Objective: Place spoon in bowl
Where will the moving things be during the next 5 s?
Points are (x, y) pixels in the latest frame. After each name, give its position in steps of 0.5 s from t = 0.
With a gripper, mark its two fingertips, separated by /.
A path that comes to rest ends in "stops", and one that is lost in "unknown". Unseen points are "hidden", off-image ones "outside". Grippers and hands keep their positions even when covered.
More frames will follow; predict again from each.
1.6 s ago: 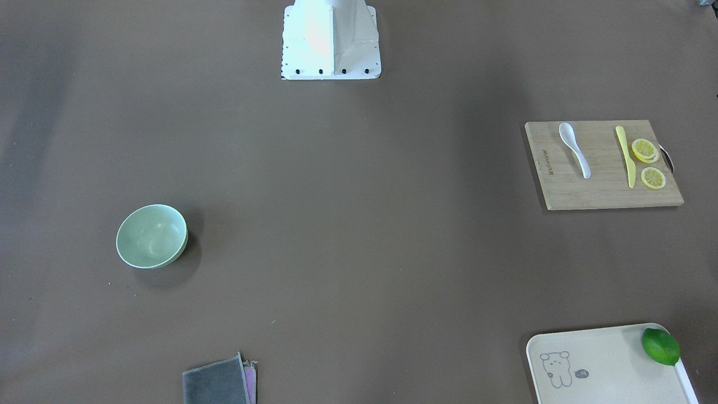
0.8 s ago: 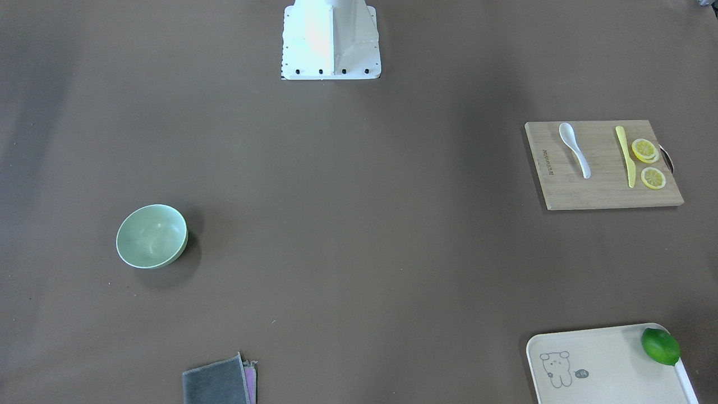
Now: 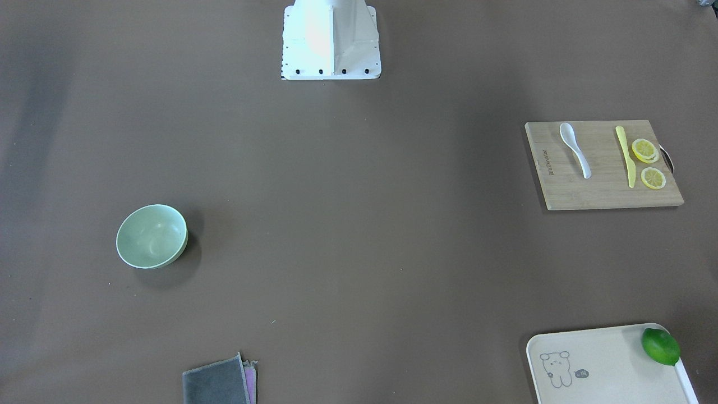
light green bowl: (151, 237) (151, 237) (151, 237) (151, 237) (151, 237) (169, 230) (218, 210) (277, 189) (326, 175) stops
robot's left gripper: outside outside outside outside outside outside outside outside outside outside/(717, 120) (708, 142)/(670, 129)
robot's right gripper: outside outside (74, 189)/(34, 189) (137, 214)/(104, 212) (142, 224)/(121, 222) (142, 226)/(138, 226) (176, 218)/(174, 218) (263, 172)/(262, 171) (307, 166)/(305, 165) (316, 170)/(297, 165) (252, 163)/(207, 159)

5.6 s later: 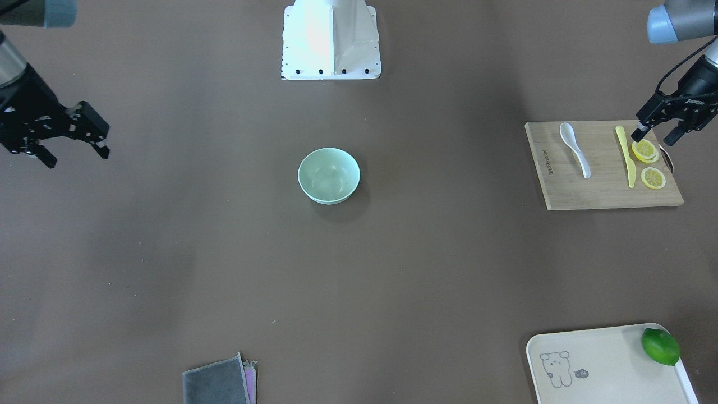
white spoon: (574, 148) (574, 148) (574, 148) (568, 151) (546, 161) (523, 170) (478, 178) (413, 184) (348, 190) (334, 191) (334, 191)
robot's left gripper: (666, 141)/(634, 137) (620, 149)/(590, 149) (600, 153)/(572, 153) (593, 155)/(569, 155) (581, 158)/(575, 158) (553, 171)/(547, 171) (442, 187)/(436, 187) (360, 179)/(354, 179) (338, 186)/(331, 186) (358, 177)/(323, 177) (452, 141)/(409, 139)
robot's right gripper: (109, 156)/(60, 165) (23, 142)/outside (15, 143)/outside (11, 143)/outside (9, 144)/outside (5, 143)/outside outside outside outside outside outside

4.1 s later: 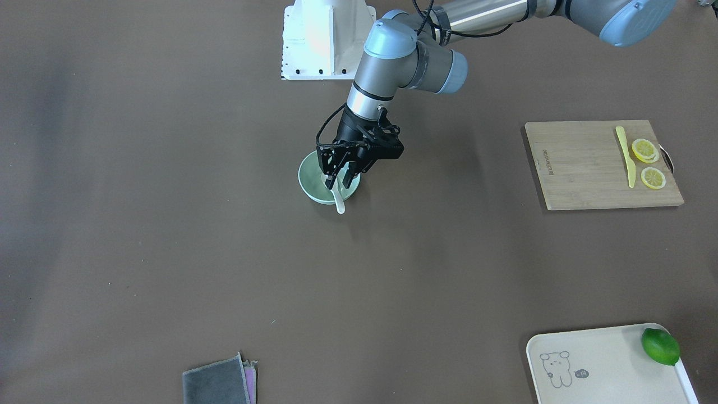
robot's left gripper: (339, 186)/(330, 187) (368, 170)/(329, 169) (481, 137)/(437, 135) (638, 134)/(589, 129) outside/(685, 131) outside/(695, 106) outside outside outside outside outside

